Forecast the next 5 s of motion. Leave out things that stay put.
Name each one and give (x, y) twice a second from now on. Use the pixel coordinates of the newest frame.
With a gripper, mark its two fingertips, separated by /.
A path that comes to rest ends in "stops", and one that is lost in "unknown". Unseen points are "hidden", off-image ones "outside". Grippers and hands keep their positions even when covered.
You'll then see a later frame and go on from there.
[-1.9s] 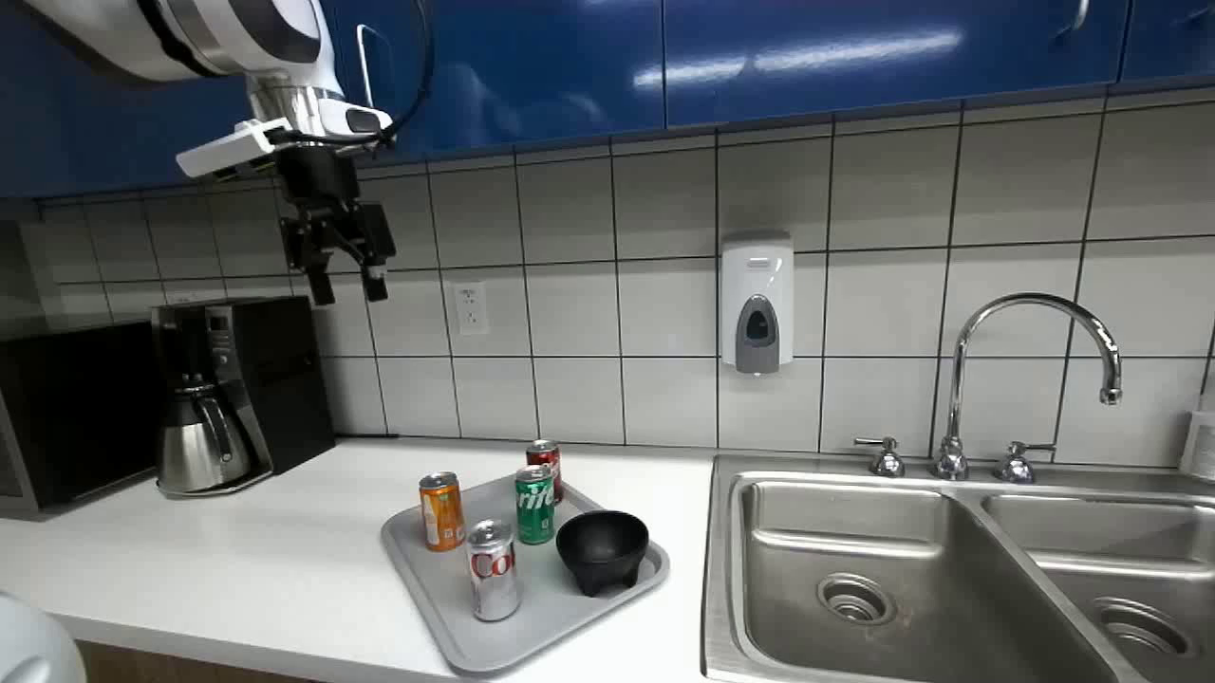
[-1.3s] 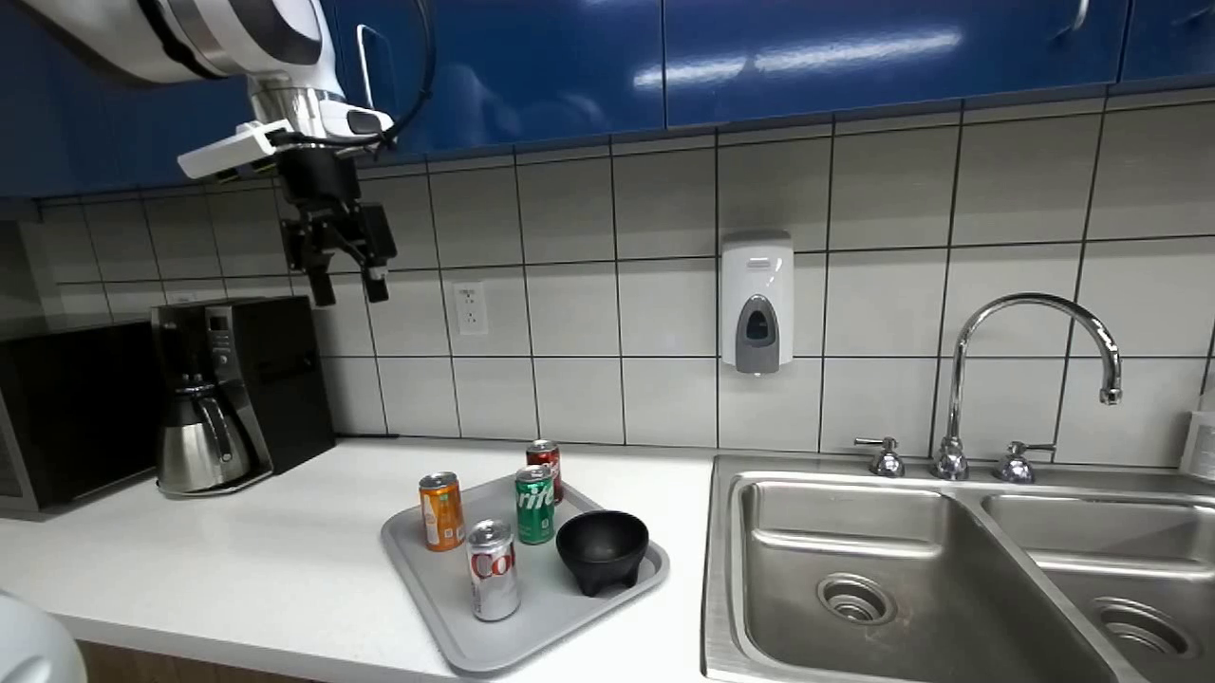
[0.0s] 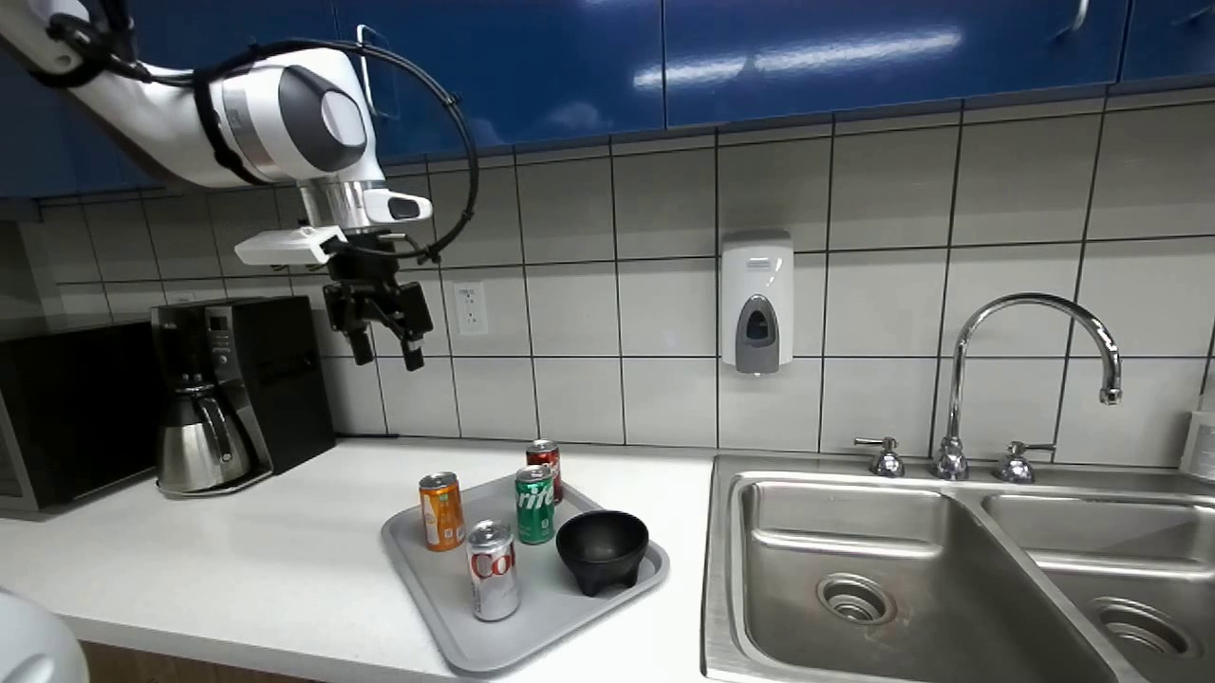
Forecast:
orange soda can: (442, 512) (442, 512) (442, 512) (442, 512) (442, 512) (442, 512) (442, 512) (441, 511) (438, 503) (420, 483) (385, 483)
gripper: (418, 366)/(368, 363) (426, 401)/(378, 395) (433, 437)/(386, 430) (447, 465)/(400, 458) (455, 485)/(409, 478) (455, 492)/(410, 486) (460, 498)/(416, 492) (458, 506)/(428, 502) (454, 501)/(425, 497) (441, 472)/(412, 469) (405, 475)/(373, 473)

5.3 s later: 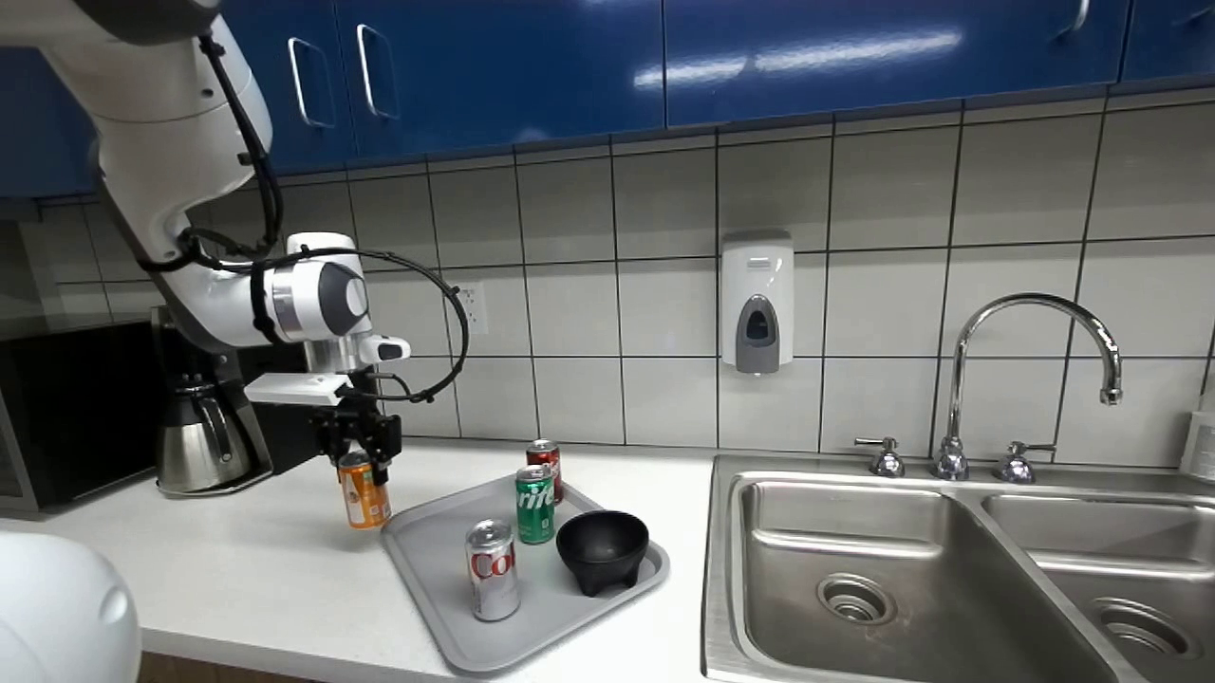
orange soda can: (363, 490) (348, 514) (336, 536) stops
gripper: (383, 482)/(349, 481) (358, 502)/(322, 502) (358, 523)/(320, 525) (369, 519)/(311, 524) (369, 494)/(311, 498) (373, 463)/(316, 465) (408, 444)/(356, 441) (450, 440)/(400, 435) (494, 439)/(446, 433) (522, 445)/(476, 438) (542, 464)/(497, 456)

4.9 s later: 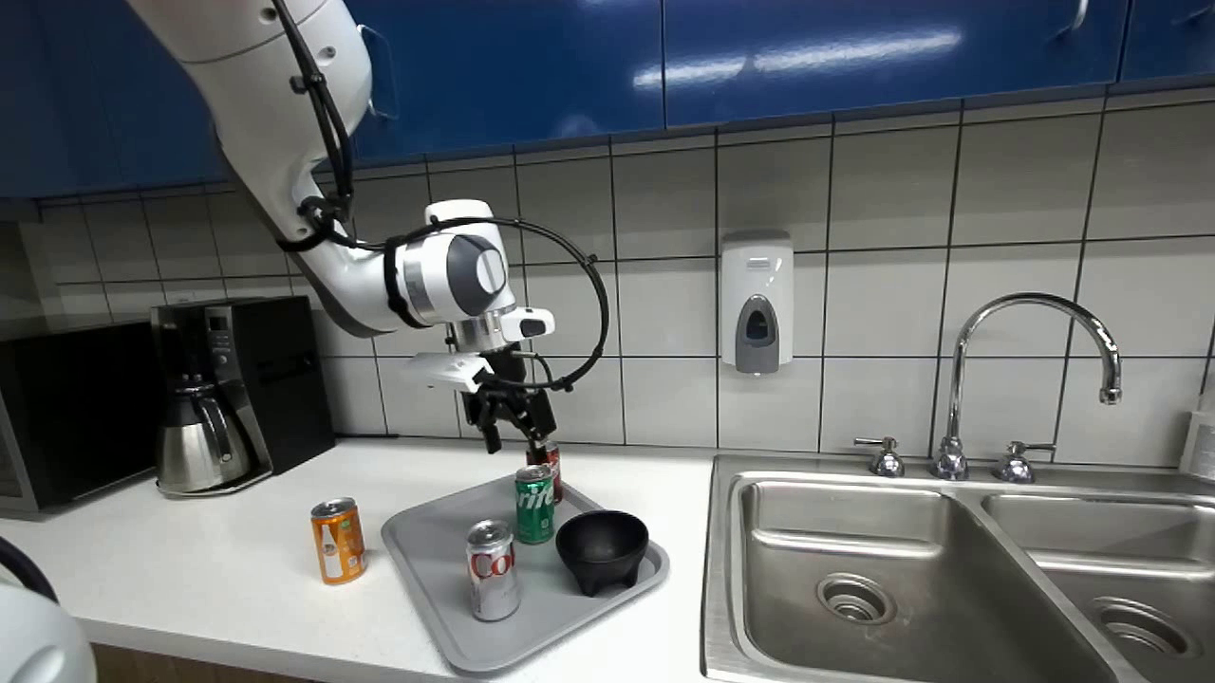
green Sprite can: (535, 505) (535, 505) (535, 505) (535, 505) (535, 505) (534, 505) (537, 503) (537, 485) (536, 477) (542, 470) (559, 466)
gripper: (541, 461)/(496, 453) (542, 480)/(499, 470) (539, 493)/(499, 482) (545, 493)/(506, 482) (554, 495)/(517, 485) (553, 502)/(525, 494) (555, 500)/(531, 493) (554, 485)/(530, 478) (552, 475)/(528, 468) (558, 470)/(534, 463) (579, 461)/(556, 454)

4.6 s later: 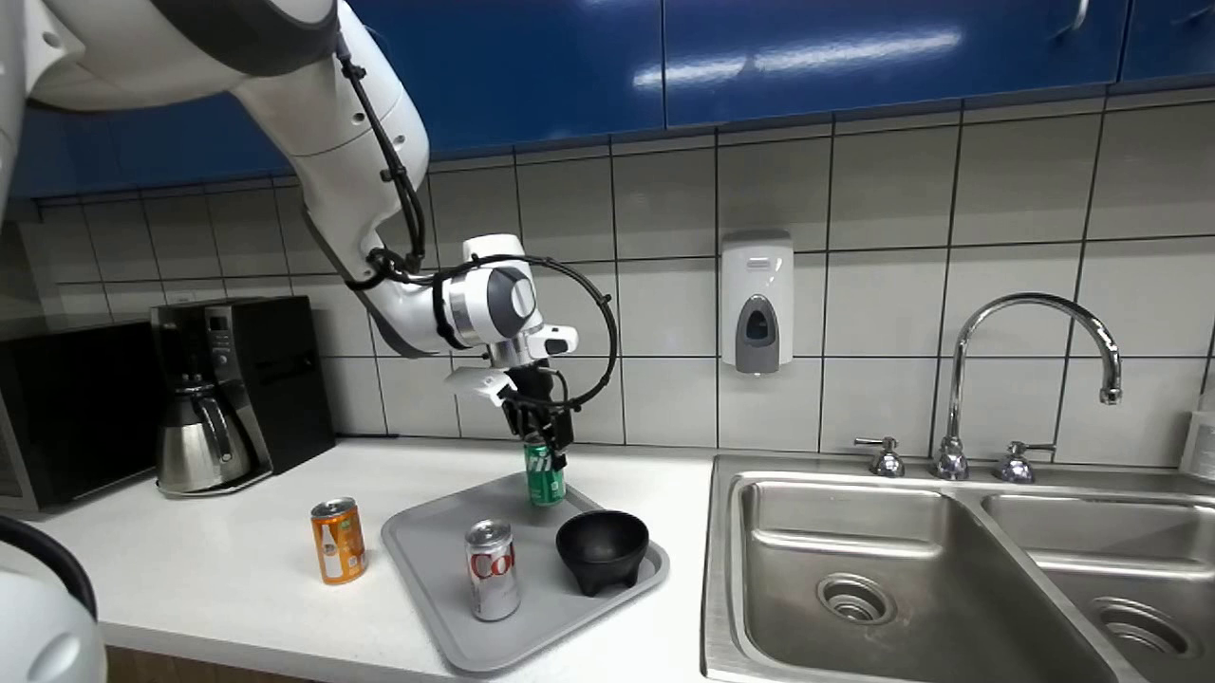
green Sprite can: (543, 469) (564, 465) (584, 461) (602, 459) (610, 463) (616, 468) stops
gripper: (561, 467)/(537, 460) (585, 460)/(561, 453) (603, 458)/(581, 449) (618, 460)/(596, 451) (627, 464)/(607, 455) (631, 469)/(610, 459) (637, 462)/(606, 448) (633, 454)/(603, 440) (632, 439)/(601, 426) (618, 424)/(586, 411) (586, 424)/(554, 411)

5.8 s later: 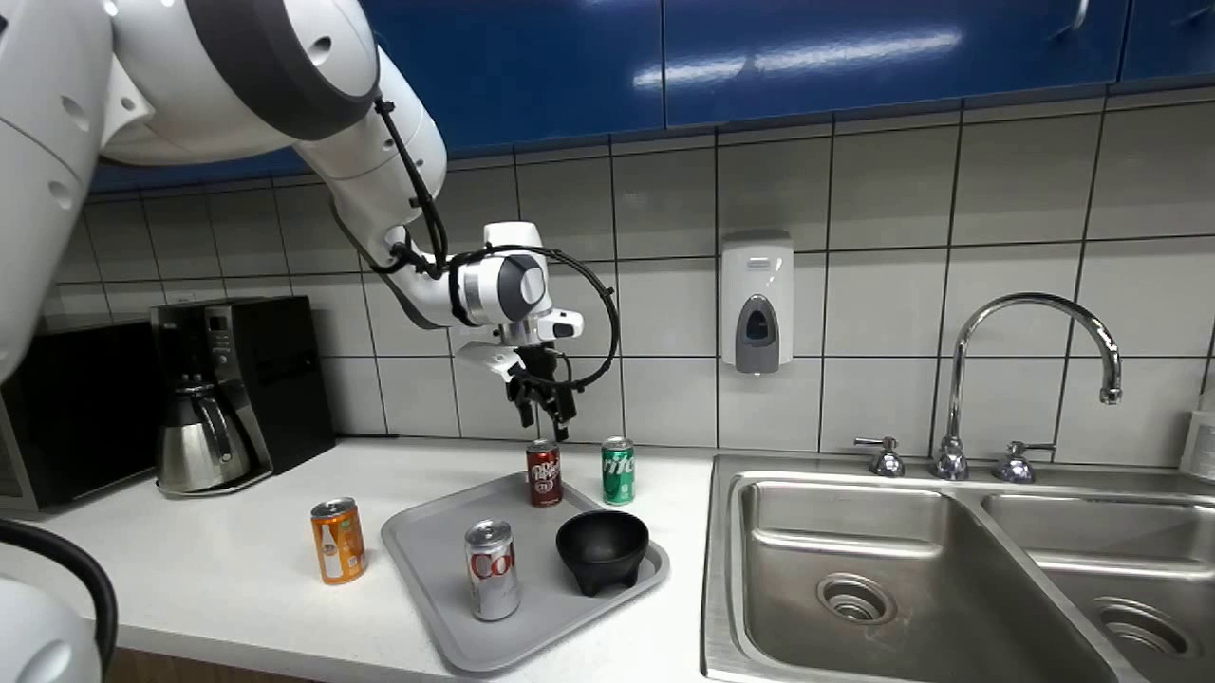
dark red Dr Pepper can: (545, 472) (545, 472) (545, 472) (545, 472) (545, 472) (544, 472) (543, 466) (546, 450) (556, 440) (565, 438) (571, 442)
gripper: (563, 440)/(529, 427) (559, 453)/(525, 440) (558, 461)/(524, 448) (560, 465)/(526, 453) (558, 470)/(532, 460) (556, 470)/(534, 462) (556, 462)/(533, 454) (557, 447)/(535, 439) (568, 438)/(545, 430) (578, 434)/(556, 426) (584, 438)/(562, 430)

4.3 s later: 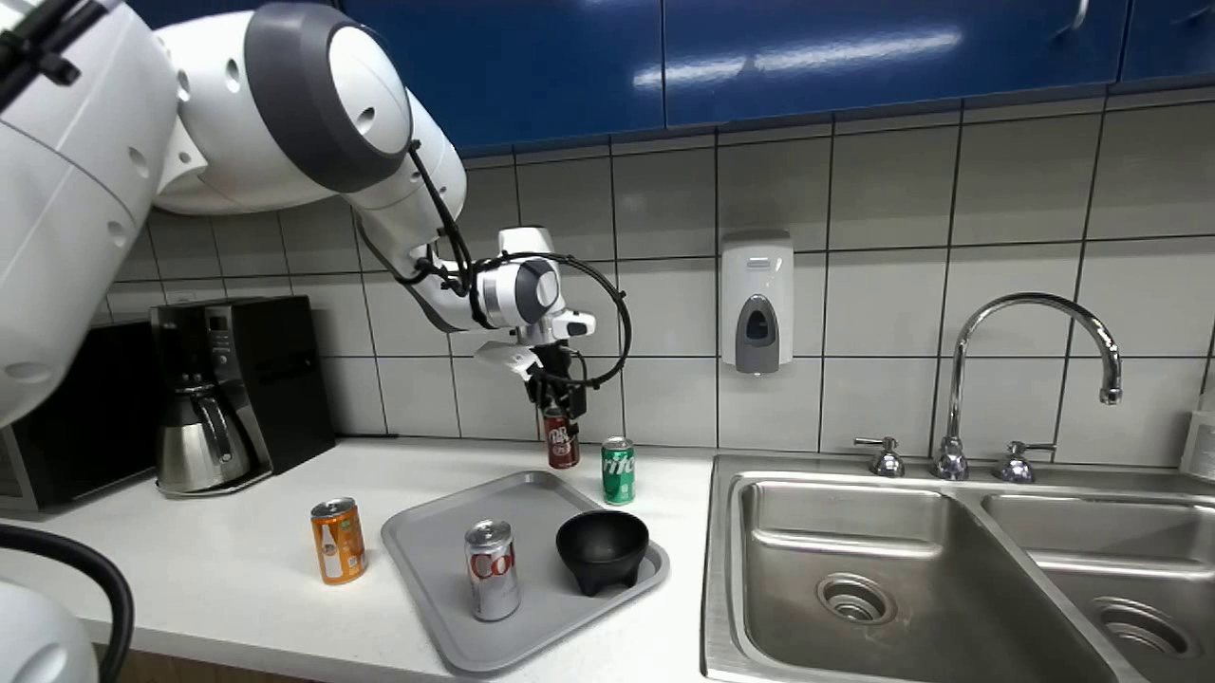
dark red Dr Pepper can: (562, 436) (568, 440) (575, 446) (578, 453) stops
gripper: (574, 434)/(552, 426) (582, 435)/(560, 428) (587, 442)/(565, 434) (590, 448)/(569, 441) (595, 444)/(565, 434) (597, 434)/(565, 424) (595, 426)/(563, 416) (585, 416)/(552, 406) (564, 425)/(529, 415) (550, 434)/(513, 424) (535, 452)/(495, 441)

